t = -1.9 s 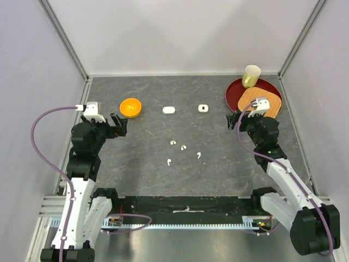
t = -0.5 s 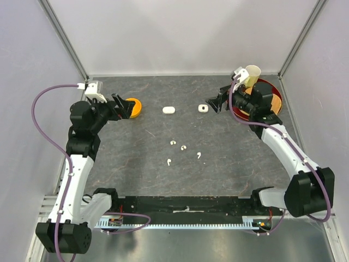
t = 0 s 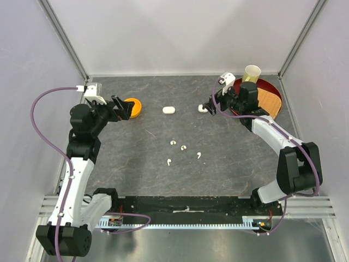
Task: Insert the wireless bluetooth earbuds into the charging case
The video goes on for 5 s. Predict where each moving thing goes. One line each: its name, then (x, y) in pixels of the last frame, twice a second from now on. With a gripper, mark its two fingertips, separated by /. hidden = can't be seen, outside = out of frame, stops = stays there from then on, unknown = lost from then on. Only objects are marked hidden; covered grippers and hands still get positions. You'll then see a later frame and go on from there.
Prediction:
white earbud charging case: (203, 108) (203, 108) (203, 108) (203, 108) (203, 108) (203, 108) (203, 108) (202, 110) (199, 116) (202, 119) (210, 125)
robot's left gripper: (116, 102)/(133, 102) (117, 103)/(133, 103) (117, 104)/(133, 104) (118, 104)/(134, 104) (117, 104)/(132, 104) (116, 105)/(131, 104) (117, 105)/(132, 105) (117, 105)/(132, 105) (117, 105)/(132, 105) (125, 107)/(138, 108) (127, 114)/(140, 115)
robot's right gripper: (204, 104)/(216, 94) (199, 103)/(209, 90) (195, 109)/(201, 94) (203, 112)/(208, 98) (207, 112)/(208, 99) (205, 114)/(206, 101) (205, 116)/(205, 105) (202, 116)/(202, 108) (201, 117)/(202, 110) (200, 118)/(204, 111) (210, 130)/(218, 128)

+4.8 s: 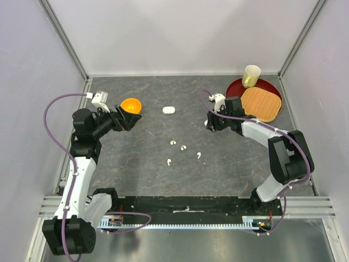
white earbud charging case: (209, 123) (213, 130) (215, 133) (214, 134) (214, 135) (214, 135) (214, 135) (201, 139) (188, 143) (183, 146) (181, 147)
robot's left gripper: (128, 115)/(140, 115) (127, 115)/(140, 116) (127, 115)/(140, 116) (128, 115)/(140, 116) (128, 116)/(140, 116) (128, 117)/(140, 117) (128, 117)/(140, 117) (132, 116)/(143, 117) (159, 133)/(166, 136) (171, 141)/(180, 145) (179, 147)/(185, 150)
robot's right gripper: (207, 127)/(214, 123) (213, 132)/(221, 131) (212, 134)/(221, 133) (210, 136)/(220, 133) (211, 136)/(219, 133) (211, 136)/(219, 133) (212, 136)/(219, 133) (200, 135)/(206, 131) (188, 148)/(192, 139) (183, 153)/(185, 143) (181, 153)/(183, 143)

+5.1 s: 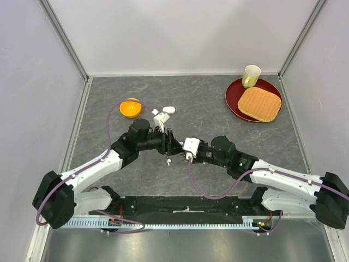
white earbud charging case: (181, 147) (180, 147) (172, 139) (167, 134) (169, 138) stops
robot's left gripper: (180, 147)/(186, 150) (184, 147)/(185, 148) (177, 141)/(179, 142) (167, 133)/(169, 135) (171, 136)/(172, 139) (171, 137)/(173, 140) (172, 138)/(174, 141) stops
robot's right gripper: (181, 153)/(183, 143) (181, 152)/(184, 143) (180, 155)/(187, 138) (190, 136)/(205, 129) (178, 131)/(183, 136) (175, 134)/(177, 141) (171, 136)/(172, 142) (170, 138)/(171, 144) (171, 138)/(171, 143) stops

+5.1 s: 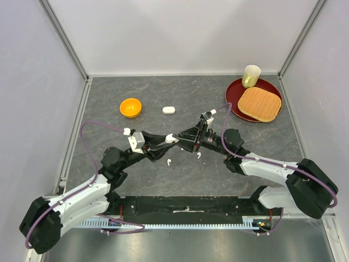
white earbud charging case: (172, 139) (171, 139) (172, 138) (171, 138) (167, 137) (169, 139) (171, 140) (170, 142) (168, 143) (165, 145) (158, 145)
robot's left gripper: (172, 137)/(175, 142) (173, 136)/(175, 141) (174, 136)/(175, 140) (172, 137)/(174, 141) (168, 136)/(171, 139) (171, 138)/(173, 142) (172, 140)/(174, 144) (172, 141)/(174, 145) (172, 146)/(173, 150) (167, 146)/(169, 150) (160, 145)/(162, 149)
robot's right gripper: (173, 136)/(172, 141) (172, 136)/(172, 141) (172, 136)/(172, 141) (173, 136)/(173, 144) (174, 137)/(185, 134) (173, 144)/(185, 140) (174, 143)/(186, 138) (174, 142)/(186, 138) (172, 140)/(183, 136) (175, 135)/(186, 130) (195, 131)/(211, 133)

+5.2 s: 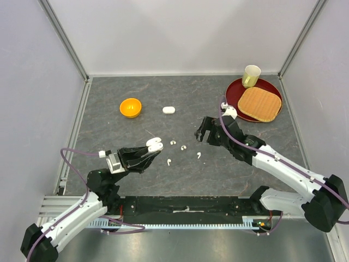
white earbud charging case: (154, 145) (147, 144) (146, 144) (148, 143) stops
robot's left gripper: (158, 145)/(160, 150) (151, 143)/(153, 148) (150, 144)/(153, 148) (152, 143)/(154, 148) stops
robot's right gripper: (196, 133)/(213, 136) (197, 146)/(210, 148) (198, 150)/(209, 152) (196, 151)/(205, 153) (196, 151)/(204, 153) (191, 149)/(206, 152) (193, 146)/(203, 149) (196, 150)/(203, 151) stops

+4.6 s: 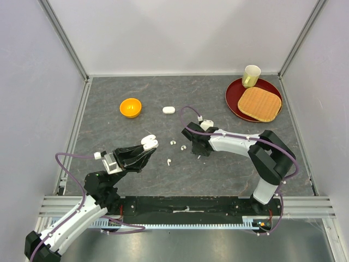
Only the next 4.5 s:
white earbud charging case: (149, 142) (150, 142) (150, 142) (150, 142) (150, 142) (153, 141) (157, 141) (161, 143) stops
robot's left gripper: (153, 143)/(155, 147) (153, 143)/(155, 147) (153, 143)/(155, 147) (153, 142)/(155, 146) (153, 142)/(156, 146) (155, 142)/(157, 145) (158, 141)/(161, 145) (163, 144)/(165, 148) stops
robot's right gripper: (196, 152)/(203, 153) (197, 152)/(202, 153) (197, 152)/(201, 152) (197, 152)/(201, 152) (198, 152)/(201, 152) (196, 142)/(198, 142) (192, 130)/(195, 129) (174, 133)/(176, 132) (167, 137)/(170, 135) (164, 138)/(166, 137)

